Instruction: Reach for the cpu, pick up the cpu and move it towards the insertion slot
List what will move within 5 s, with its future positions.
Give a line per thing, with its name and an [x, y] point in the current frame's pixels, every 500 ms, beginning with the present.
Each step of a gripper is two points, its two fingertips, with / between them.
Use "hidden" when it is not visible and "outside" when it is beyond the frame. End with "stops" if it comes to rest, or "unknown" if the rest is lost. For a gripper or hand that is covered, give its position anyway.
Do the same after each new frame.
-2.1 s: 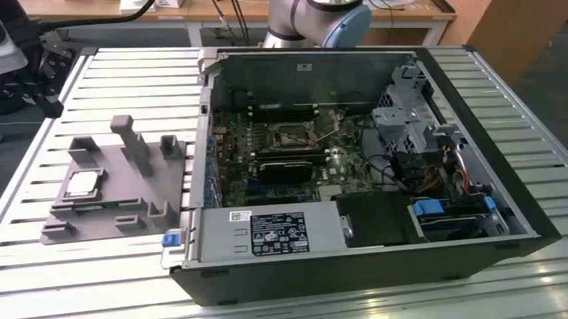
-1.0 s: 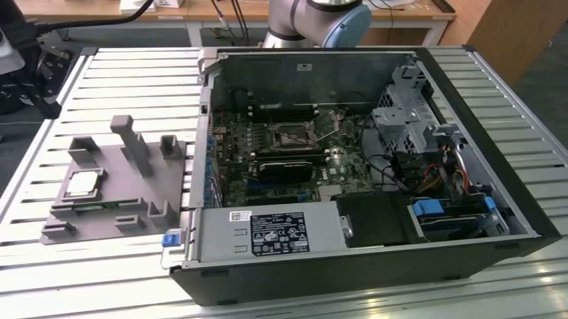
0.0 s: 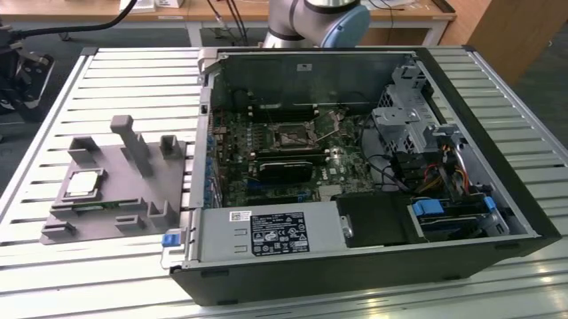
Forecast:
gripper: [39, 118]/[38, 118] [37, 121]/[34, 121] [49, 124]/[27, 125] [58, 127]/[24, 129] [64, 131]/[23, 133] [67, 135]/[26, 138] [71, 139]/[27, 141] [73, 143]/[29, 146] [74, 147]/[31, 150] [76, 151]/[33, 154] [78, 155]/[36, 157]

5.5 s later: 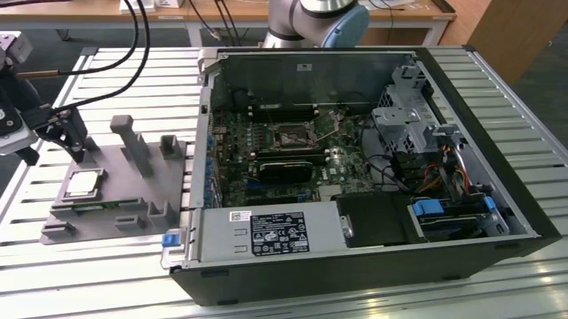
gripper: [79, 158]/[38, 161] [81, 161]/[41, 164] [84, 165]/[44, 168] [87, 168]/[47, 171] [89, 172]/[50, 174] [91, 175]/[53, 177] [95, 177]/[57, 180] [98, 178]/[60, 181] [99, 178]/[62, 181] [101, 180]/[65, 183] [102, 181]/[66, 184]

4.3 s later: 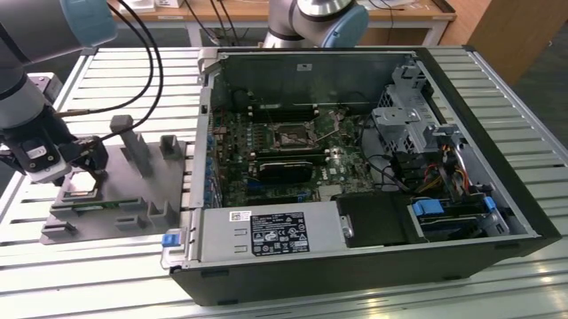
silver square CPU: [83, 183] [83, 183] [83, 183] [83, 183] [83, 183] [82, 182] [80, 180] [79, 179] [76, 176] [74, 173] [70, 169]
gripper: [100, 179]/[64, 182] [102, 181]/[66, 184] [102, 182]/[66, 184] [100, 182]/[69, 185] [100, 182]/[69, 185] [98, 183]/[72, 185] [98, 182]/[71, 184] [96, 180]/[69, 182] [94, 177]/[67, 179] [92, 175]/[64, 176] [89, 171]/[61, 173]

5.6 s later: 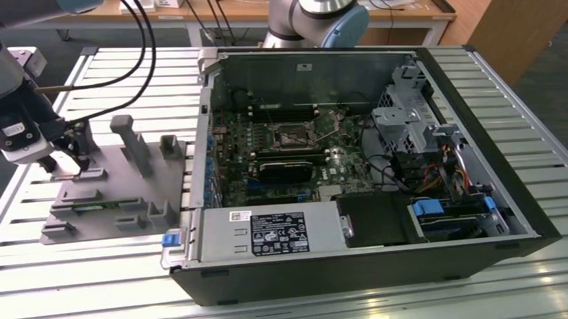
silver square CPU: [66, 165] [62, 162] [59, 159] [57, 155] [53, 152] [52, 150] [50, 148] [48, 146] [46, 144] [44, 142] [42, 140]
gripper: [85, 167]/[57, 168] [83, 164]/[54, 166] [81, 161]/[52, 163] [78, 158]/[48, 160] [75, 154]/[45, 156] [73, 152]/[43, 154] [72, 150]/[41, 152] [70, 148]/[39, 149] [68, 145]/[36, 147] [65, 142]/[33, 144] [64, 140]/[32, 142]

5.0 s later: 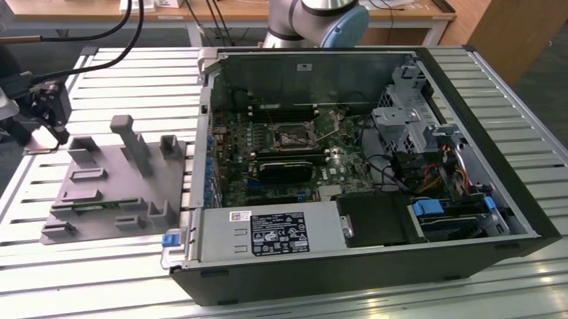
silver square CPU: [42, 140] [41, 139] [39, 138] [38, 137] [37, 136] [33, 131] [28, 126] [22, 120] [17, 114] [12, 107] [7, 101]
gripper: [64, 140]/[32, 142] [63, 139]/[30, 141] [62, 138]/[29, 140] [61, 137]/[29, 139] [60, 135]/[27, 137] [56, 131]/[23, 133] [53, 126]/[19, 128] [48, 121]/[13, 122] [43, 114]/[7, 116] [38, 108]/[1, 110] [33, 102]/outside

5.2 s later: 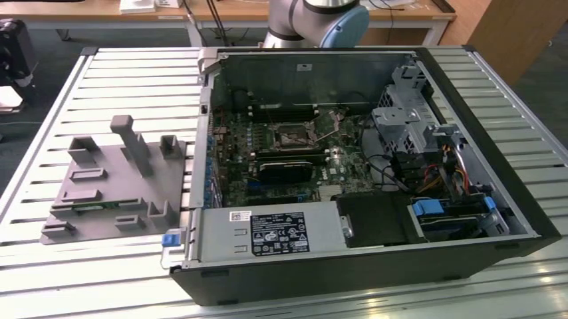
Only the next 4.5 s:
silver square CPU: [5, 98] [2, 92] [2, 89] [6, 88] [21, 87] [40, 87] [60, 86] [79, 85] [97, 84] [111, 83]
gripper: [30, 99]/outside [25, 92]/outside [24, 89]/outside [31, 89]/outside [46, 88]/[7, 90] [66, 88]/[28, 89] [85, 87]/[47, 88] [102, 86]/[65, 88] [120, 86]/[83, 87] [137, 85]/[101, 87]

